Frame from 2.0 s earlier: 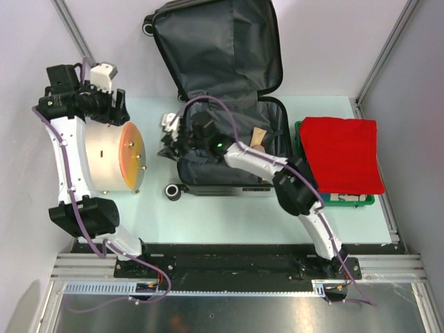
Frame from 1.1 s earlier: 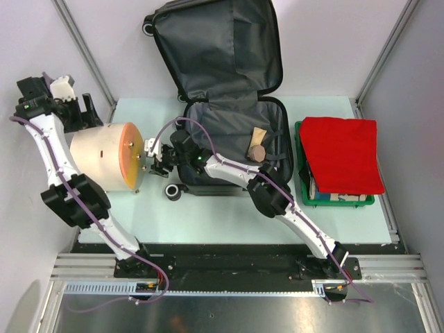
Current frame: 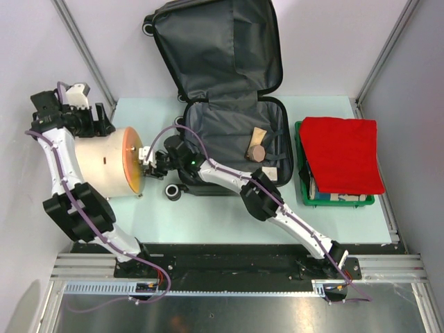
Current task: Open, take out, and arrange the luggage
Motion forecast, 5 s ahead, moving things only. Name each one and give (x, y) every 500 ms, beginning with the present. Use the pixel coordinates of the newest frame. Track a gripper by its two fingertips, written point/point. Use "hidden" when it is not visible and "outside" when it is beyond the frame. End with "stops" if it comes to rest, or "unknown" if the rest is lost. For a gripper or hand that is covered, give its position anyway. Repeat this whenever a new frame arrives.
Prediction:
cream round drawer cabinet: (109, 162) (109, 165) (111, 167) (117, 173) (119, 175) stops
grey-green drawer: (129, 171) (129, 174) (133, 176) (143, 180) (147, 181) (147, 181) (147, 181) (147, 181) (147, 181) (148, 181) (156, 180)
yellow drawer: (123, 162) (124, 165) (125, 166) (134, 172) stops
orange drawer: (116, 154) (117, 157) (118, 159) (125, 164) (128, 166) stops
robot's left gripper: (95, 130)/(114, 129) (99, 132)/(118, 132) (101, 132)/(120, 132) (103, 137)/(121, 136) (99, 140)/(119, 138) stops
robot's right gripper: (145, 177)/(144, 165) (146, 176)/(146, 174) (153, 176)/(153, 174) (164, 180)/(163, 176) (171, 163)/(173, 153) (154, 162)/(159, 154) (162, 171)/(168, 164) (164, 164)/(171, 157) (155, 157)/(164, 150) (157, 167)/(165, 159) (167, 160)/(175, 151)

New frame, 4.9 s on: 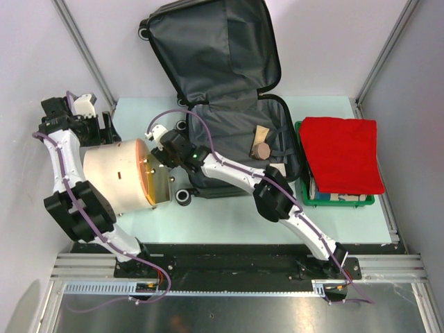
pink round compact: (262, 151) (262, 151) (262, 151) (262, 151) (262, 151) (262, 151) (260, 151) (258, 151) (256, 151) (245, 144) (181, 154)
robot's left gripper: (99, 142)/(119, 139) (99, 142)/(119, 139) (95, 133)/(118, 133) (95, 114)/(119, 117) (95, 114)/(119, 117) (97, 119)/(121, 121) (97, 119)/(121, 121) (97, 119)/(121, 121) (98, 120)/(122, 122) (98, 120)/(122, 122) (100, 123)/(124, 125)
robot's right gripper: (166, 160)/(174, 152) (174, 154)/(183, 143) (219, 114)/(233, 102) (271, 145)/(283, 134) (264, 155)/(273, 141) (258, 161)/(266, 149) (255, 161)/(267, 147) (243, 157)/(257, 145) (249, 157)/(261, 147) (240, 153)/(251, 144) (177, 161)/(182, 148)

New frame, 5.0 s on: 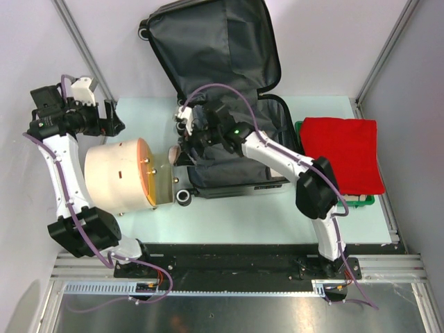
grey-green drawer: (160, 180) (160, 180) (160, 180) (160, 180) (160, 180) (160, 180) (160, 180) (160, 180) (157, 180) (146, 182) (142, 182)
pink round compact: (175, 155) (166, 164) (163, 185) (163, 185) (162, 185) (165, 175) (163, 181) (163, 183) (162, 182) hidden hidden
robot's left gripper: (100, 123)/(124, 125) (101, 125)/(124, 127) (101, 125)/(124, 127) (101, 125)/(125, 127) (102, 128)/(126, 129) (102, 127)/(125, 130) (102, 127)/(125, 130) (102, 128)/(125, 131) (104, 134)/(127, 136) (110, 143)/(132, 144) (112, 141)/(133, 142)
robot's right gripper: (175, 163)/(179, 150) (165, 174)/(167, 162) (162, 179)/(165, 162) (172, 182)/(173, 171) (169, 189)/(167, 179) (165, 180)/(166, 170) (173, 166)/(176, 158) (179, 177)/(180, 172) (172, 183)/(172, 182) (160, 184)/(160, 182) (156, 185)/(157, 178)

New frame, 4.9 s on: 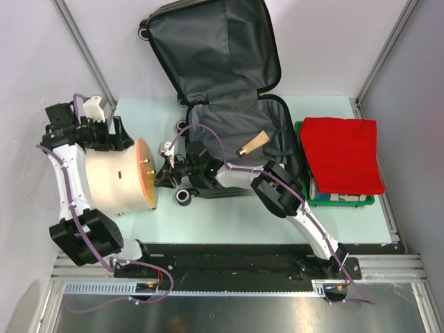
yellow drawer: (136, 173) (136, 173) (136, 173) (136, 173) (138, 173) (144, 172) (150, 172) (156, 171) stops
robot's left gripper: (112, 141)/(133, 142) (113, 141)/(134, 141) (113, 141)/(134, 141) (115, 141)/(134, 141) (115, 141)/(135, 141) (115, 140)/(135, 140) (115, 140)/(134, 140) (115, 140)/(134, 140) (109, 135)/(130, 134) (108, 132)/(130, 132) (107, 131)/(129, 132)
robot's right gripper: (155, 185)/(156, 179) (157, 174)/(158, 162) (149, 178)/(149, 167) (153, 181)/(153, 173) (151, 178)/(151, 171) (156, 175)/(156, 172) (174, 171)/(174, 167) (188, 166)/(189, 155) (227, 135)/(240, 124) (259, 150)/(257, 133) (250, 151)/(246, 143)

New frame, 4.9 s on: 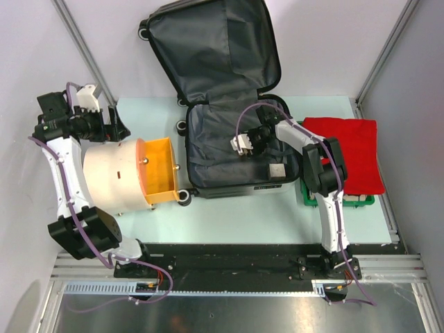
yellow drawer: (159, 171) (159, 171) (159, 171) (159, 171) (159, 171) (159, 171) (149, 172) (141, 174) (140, 174) (138, 174) (135, 175)
beige cosmetic tube: (255, 143) (247, 130) (198, 128) (169, 137) (158, 168) (155, 176) (150, 177) hidden hidden hidden hidden
robot's left gripper: (107, 131)/(129, 132) (107, 131)/(129, 132) (109, 133)/(131, 133) (112, 139)/(133, 139) (113, 139)/(134, 139) (112, 139)/(133, 138) (115, 141)/(135, 140) stops
robot's right gripper: (251, 153)/(246, 143) (244, 133)/(244, 132) (190, 118)/(191, 118) (163, 131)/(164, 131) (147, 148)/(160, 152) (195, 142)/(196, 143) (162, 167)/(163, 167) (147, 165)/(149, 165) (158, 161)/(159, 161) (155, 170)/(156, 170) (147, 175)/(150, 174)

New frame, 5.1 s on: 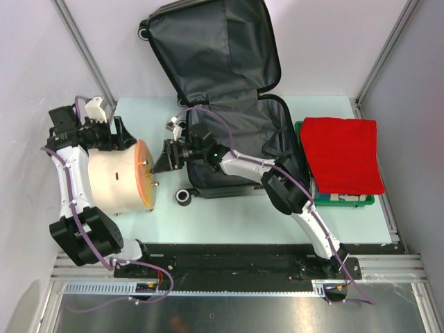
orange drawer: (127, 168) (127, 168) (133, 167) (143, 166) (153, 165) stops
robot's right gripper: (151, 172)/(156, 171) (142, 157)/(147, 157) (143, 166)/(146, 166) (157, 162)/(157, 162) (171, 157)/(177, 158) (238, 125)/(247, 117) (274, 171)/(275, 158) (279, 177)/(277, 161) (271, 165)/(270, 161) (263, 159)/(262, 145) (275, 178)/(273, 164)

